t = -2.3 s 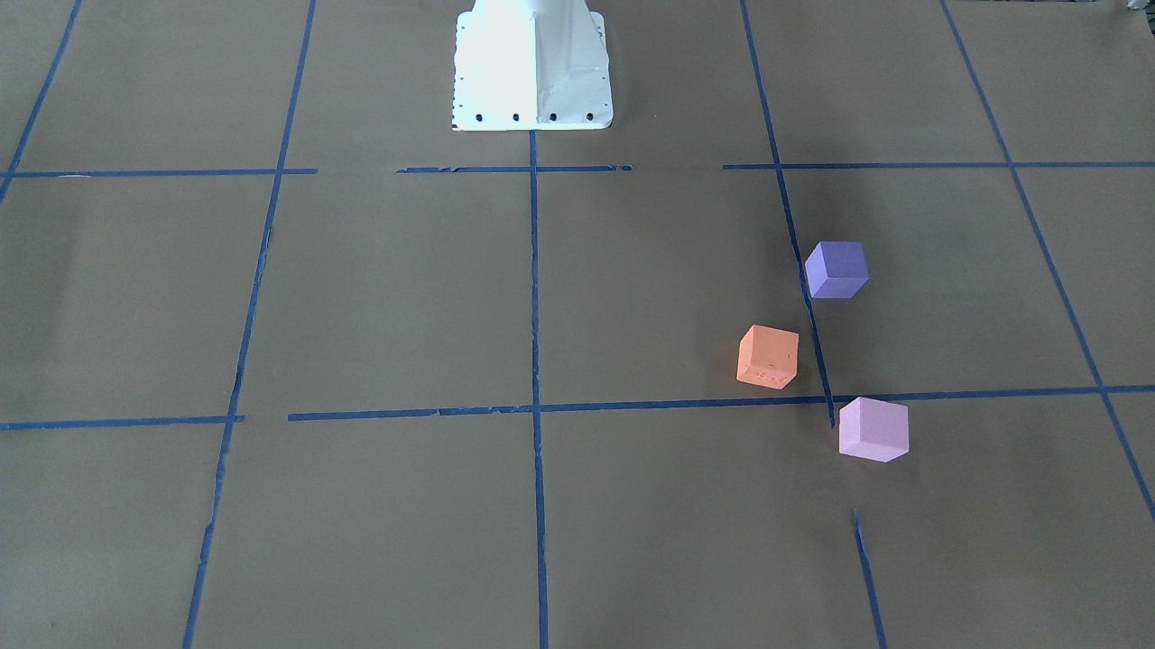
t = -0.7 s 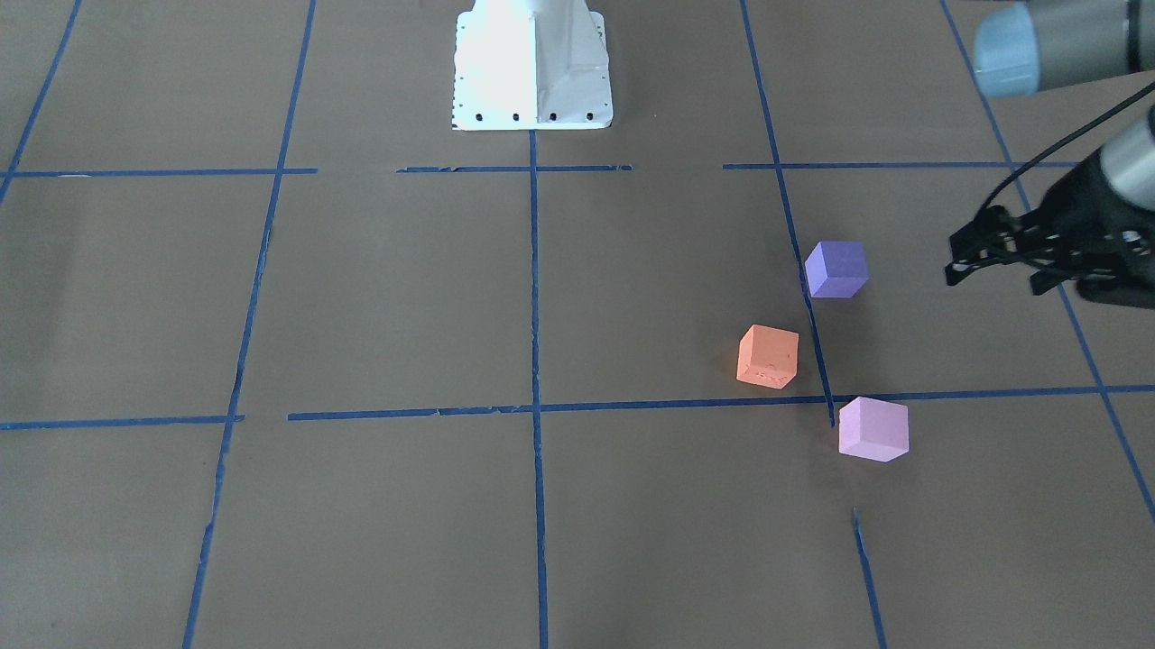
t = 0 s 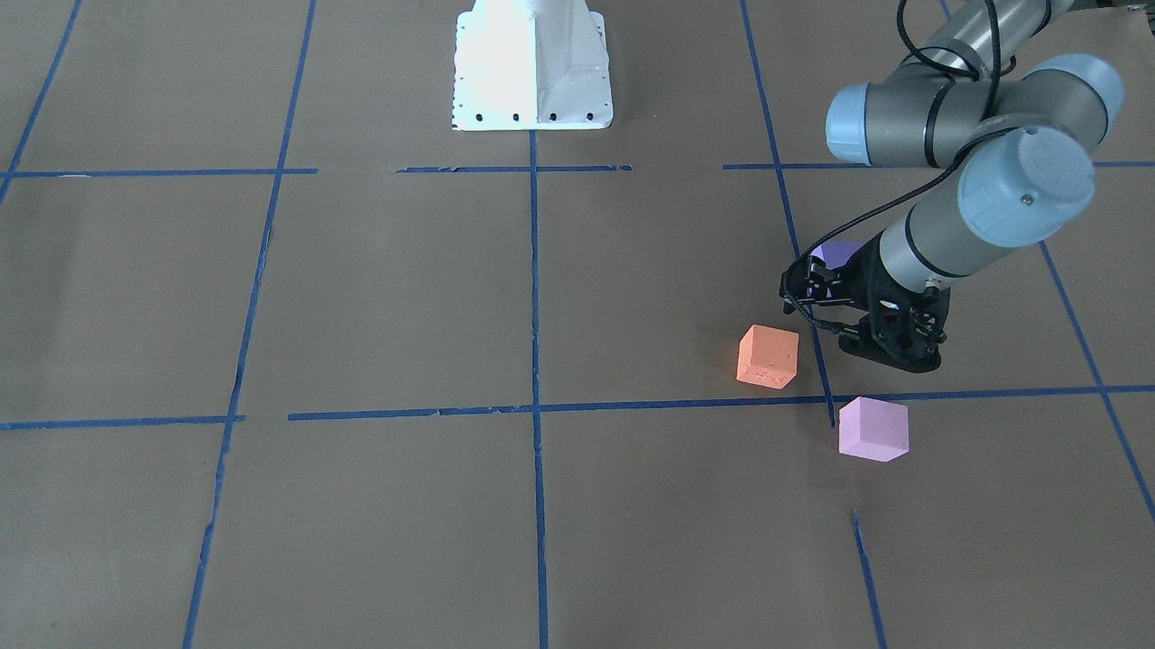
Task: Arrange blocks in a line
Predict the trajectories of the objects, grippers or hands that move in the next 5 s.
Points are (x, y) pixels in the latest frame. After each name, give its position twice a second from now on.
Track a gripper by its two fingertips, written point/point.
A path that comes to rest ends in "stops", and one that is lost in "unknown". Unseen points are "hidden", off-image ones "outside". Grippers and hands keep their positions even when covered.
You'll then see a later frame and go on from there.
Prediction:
orange block: (767, 357) (767, 357) (767, 357) (767, 357) (767, 357) (765, 355) (772, 356) (779, 357) (822, 328) (867, 296) (888, 297)
robot's left gripper: (849, 334)/(783, 312) (831, 351)/(766, 329) (812, 350)/(749, 331) (802, 352)/(740, 336) (801, 357)/(739, 343) (792, 364)/(731, 351) (790, 367)/(734, 356) (796, 365)/(757, 358) (860, 325)/(815, 318) (907, 289)/(863, 284) (906, 302)/(865, 299)

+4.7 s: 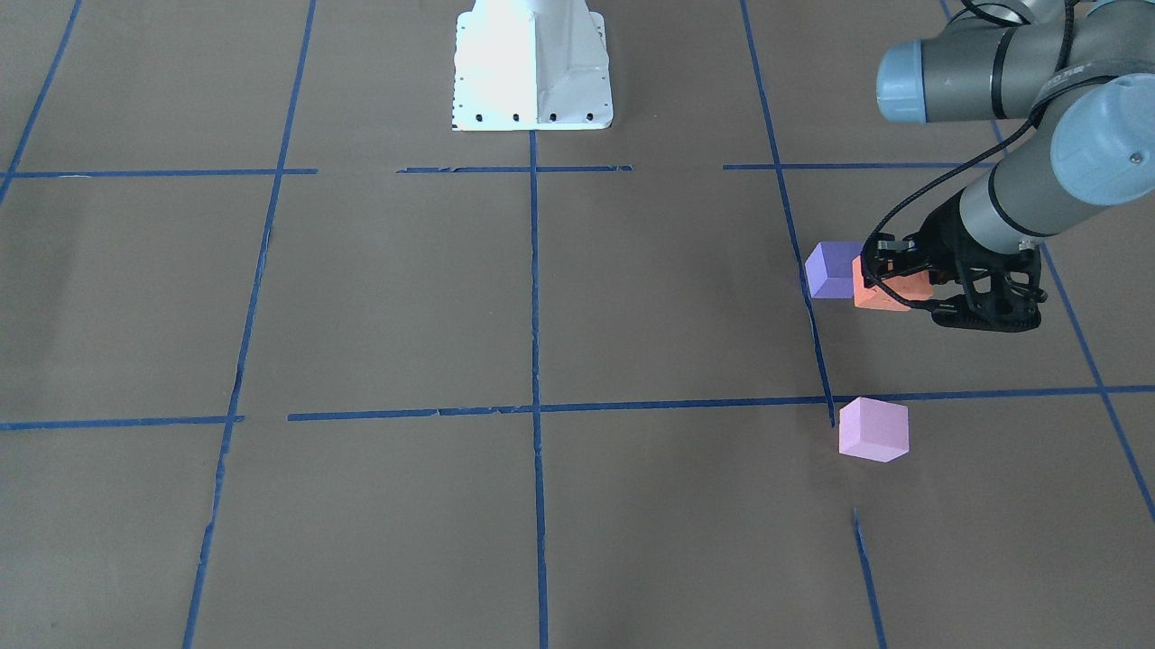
orange block: (890, 281) (886, 312) (881, 335) (874, 345) (869, 349) (869, 347) (867, 346) (862, 344) stops
robot's left gripper: (910, 286)/(868, 282) (903, 324)/(864, 321) (898, 351)/(861, 349) (886, 355)/(849, 354) (888, 357)/(852, 355) (888, 354)/(851, 352) (880, 351)/(844, 350) (873, 348)/(837, 346) (887, 349)/(828, 345) (890, 349)/(829, 344) (962, 336)/(894, 329)

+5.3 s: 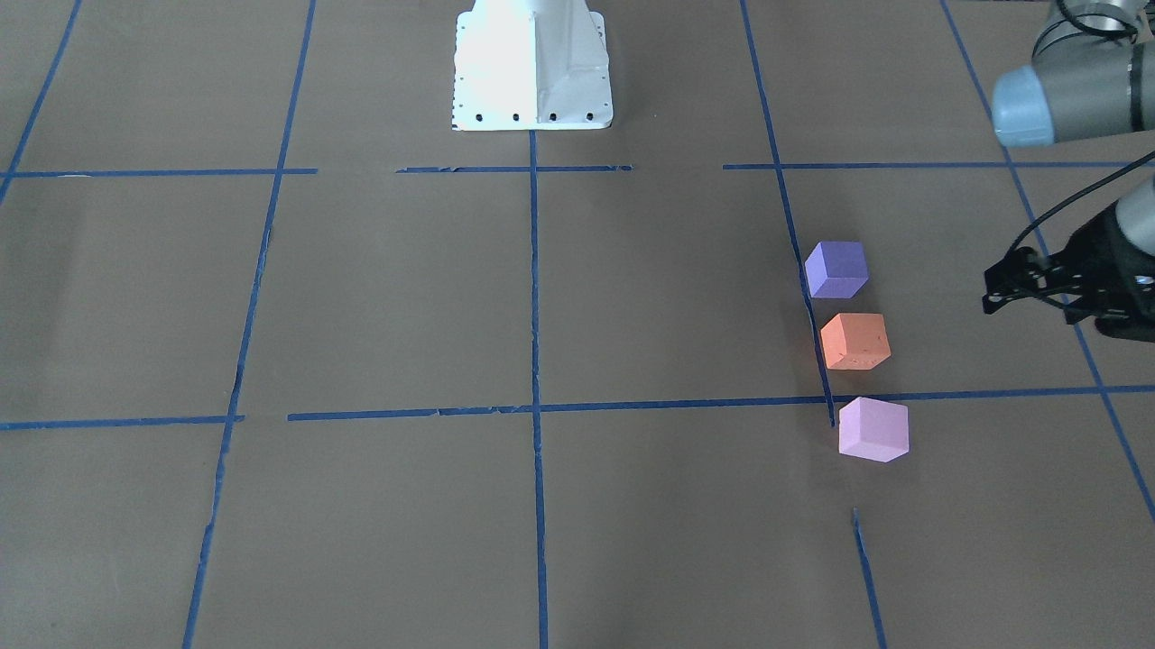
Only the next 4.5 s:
robot's left gripper: (1059, 319)/(984, 308) outside outside outside outside outside outside outside stops

